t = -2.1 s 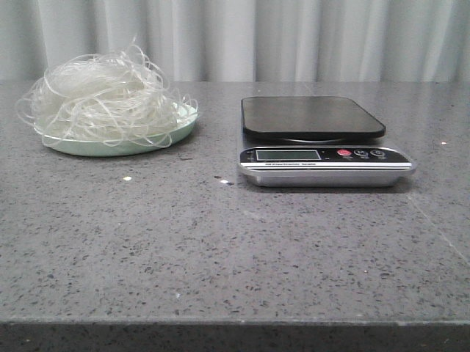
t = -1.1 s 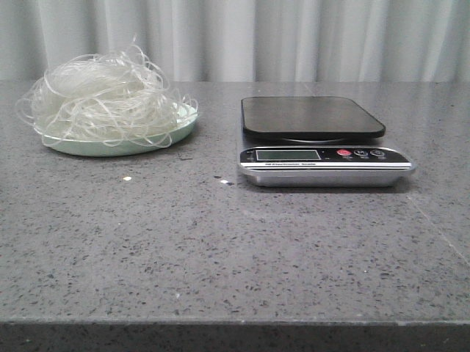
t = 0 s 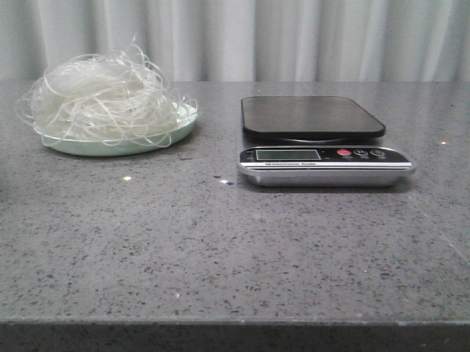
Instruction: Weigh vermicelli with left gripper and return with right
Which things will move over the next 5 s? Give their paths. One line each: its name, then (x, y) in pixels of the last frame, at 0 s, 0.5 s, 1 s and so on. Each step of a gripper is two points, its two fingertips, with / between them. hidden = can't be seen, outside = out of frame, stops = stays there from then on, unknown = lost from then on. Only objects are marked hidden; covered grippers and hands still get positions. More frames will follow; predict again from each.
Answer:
white vermicelli bundle: (107, 100) (107, 100) (107, 101) (107, 101) (109, 86) (114, 65) hidden (310, 69) (313, 78) (315, 87) (316, 89)
left gripper: outside (68, 15)/(31, 0) (84, 63)/(56, 49) (98, 109)/(83, 97) (100, 85)/(92, 78) (105, 52)/(97, 47) outside (306, 41)/(295, 38) (307, 45)/(285, 41) (308, 49)/(275, 45) (300, 19)/(260, 17)

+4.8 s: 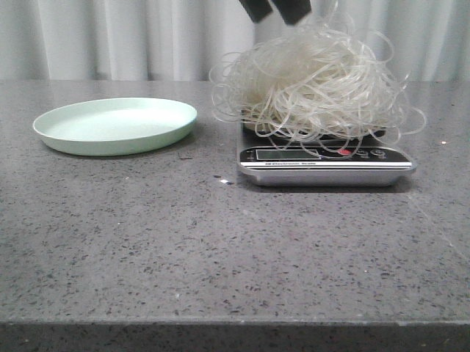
white vermicelli bundle: (316, 89) (316, 89) (316, 89) (316, 89) (316, 89) (316, 89) (316, 89) (316, 89) (315, 91) (313, 93) (317, 67)
right gripper: outside outside outside outside outside outside outside outside (304, 84)/(339, 77) (306, 96)/(325, 91) (310, 56)/(321, 54)

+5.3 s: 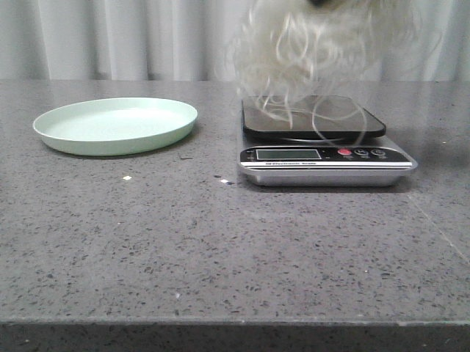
white vermicelli bundle: (322, 37) hidden (135, 30) (122, 76) (116, 86) (114, 88) (114, 97) stops
right gripper: (314, 4)/(325, 3) outside outside (112, 44)/(130, 43) (104, 56)/(134, 53) (96, 51)/(144, 46) outside outside outside outside outside

